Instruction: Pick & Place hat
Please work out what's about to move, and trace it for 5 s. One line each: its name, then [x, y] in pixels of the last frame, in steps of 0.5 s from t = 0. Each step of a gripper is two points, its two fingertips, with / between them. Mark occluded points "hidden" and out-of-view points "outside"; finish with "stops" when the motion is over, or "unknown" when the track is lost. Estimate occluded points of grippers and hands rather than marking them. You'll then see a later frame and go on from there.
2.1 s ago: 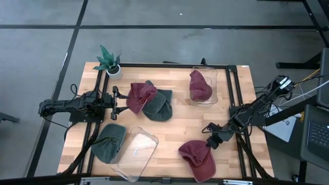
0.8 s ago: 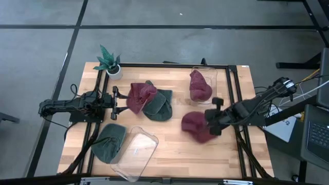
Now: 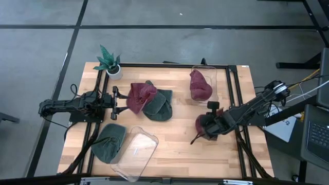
maroon baseball cap: [208, 124] [194, 124] [176, 128] [166, 115] [163, 101] [163, 97] stops
robot's left gripper: [131, 99]/[131, 107] [131, 99]/[131, 107] [131, 99]/[131, 107] [131, 97]/[131, 106] [131, 96]/[131, 103] [131, 97]/[130, 100] [133, 91]/[133, 98] [147, 86]/[148, 95] [157, 90]/[157, 99] [158, 92]/[158, 100] [157, 87]/[158, 90]
robot's right gripper: [204, 117]/[204, 116] [195, 114]/[195, 113] [183, 114]/[183, 113] [178, 102]/[179, 101] [178, 91]/[178, 91] [177, 87]/[177, 87] [176, 87]/[176, 87] [176, 87]/[176, 87] [176, 87]/[176, 87] [175, 85]/[176, 85] [174, 89]/[174, 89]

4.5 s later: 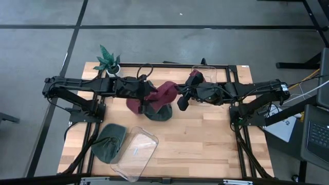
maroon baseball cap: [163, 96] [162, 97] [160, 96] [157, 93] [157, 92] [159, 102] [160, 106] [158, 105] [157, 103] [160, 103] [168, 99]
robot's left gripper: [158, 92]/[158, 100] [157, 87]/[158, 90] [157, 80]/[158, 80] [159, 80]/[159, 81] [160, 83]/[160, 83] [161, 92]/[160, 93] [162, 96]/[162, 97] [162, 97]/[162, 98] [162, 95]/[162, 96] [157, 89]/[157, 92] [150, 81]/[152, 87]
robot's right gripper: [175, 85]/[176, 85] [174, 89]/[174, 89] [171, 99]/[172, 98] [172, 112]/[174, 107] [173, 117]/[175, 112] [169, 104]/[172, 99] [168, 105]/[169, 96] [161, 109]/[161, 100] [160, 101]/[160, 101] [162, 101]/[162, 101] [172, 97]/[172, 97]

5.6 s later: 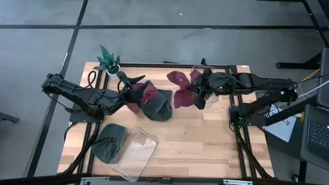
maroon baseball cap: [182, 90] [189, 85] [197, 78] [199, 78] [199, 79] [199, 80] [201, 73] [203, 72] [201, 78] [200, 81] [199, 82]
robot's right gripper: [188, 87]/[188, 87] [196, 81]/[196, 81] [205, 73]/[205, 73] [208, 75]/[208, 75] [206, 77]/[206, 77] [206, 80]/[206, 80] [209, 69]/[209, 69] [213, 69]/[213, 69] [208, 78]/[208, 78] [209, 83]/[209, 83] [206, 87]/[206, 87]

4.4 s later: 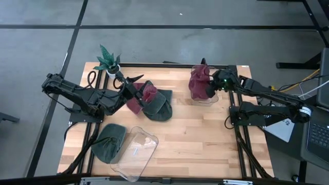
robot's left gripper: [144, 75]/[148, 80] [144, 75]/[148, 80] [144, 75]/[148, 80] [144, 75]/[148, 80] [144, 75]/[148, 80] [144, 75]/[148, 80] [145, 76]/[149, 81] [144, 74]/[148, 79] [148, 88]/[150, 93] [147, 95]/[149, 98] [141, 108]/[144, 111]
robot's right gripper: [208, 82]/[208, 82] [206, 88]/[206, 88] [206, 87]/[206, 86] [205, 79]/[208, 75] [203, 79]/[203, 79] [194, 87]/[194, 87] [195, 81]/[195, 81] [197, 79]/[198, 78] [197, 85]/[199, 83] stops

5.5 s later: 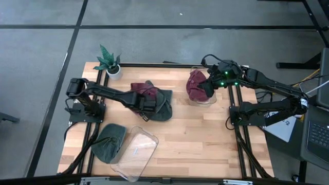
maroon baseball cap: [141, 97] [146, 97] [145, 87] [146, 82] [148, 77] [150, 72] [153, 66] [154, 62] [163, 68] [167, 69] [168, 77]
robot's left gripper: [140, 107]/[143, 110] [141, 106]/[141, 106] [140, 99]/[141, 99] [140, 92]/[140, 92] [145, 91]/[145, 91] [149, 85]/[149, 85] [150, 81]/[150, 81] [151, 80]/[151, 80] [157, 85]/[158, 85] [161, 86]/[161, 86] [161, 92]/[161, 92]
robot's right gripper: [197, 86]/[199, 84] [198, 85]/[199, 83] [198, 85]/[199, 83] [198, 85]/[199, 83] [196, 83]/[197, 80] [195, 82]/[196, 79] [193, 80]/[195, 77] [191, 72]/[191, 68] [190, 76]/[189, 68] [176, 78]/[178, 68] [176, 72]/[179, 59]

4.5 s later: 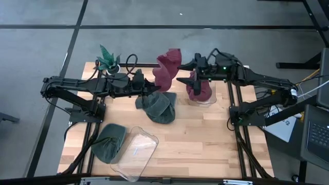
maroon baseball cap: [167, 69] [168, 77] [169, 85] [169, 91] [169, 93] [167, 93] [179, 91] [183, 95] [177, 103] [169, 106] [165, 106]
robot's left gripper: [161, 86]/[161, 86] [161, 92]/[161, 92] [159, 101]/[159, 101] [158, 104]/[158, 105] [158, 105]/[158, 105] [156, 106]/[156, 106] [155, 102]/[155, 105] [157, 90]/[158, 98] [159, 86]/[161, 94] [162, 90]/[163, 98] [163, 97]/[163, 100]
robot's right gripper: [176, 78]/[178, 68] [176, 72]/[179, 59] [170, 80]/[170, 68] [171, 83]/[170, 73] [171, 86]/[171, 82] [178, 80]/[178, 80] [188, 79]/[188, 79] [191, 92]/[190, 92] [181, 97]/[181, 97] [173, 97]/[172, 97] [169, 96]/[169, 96]

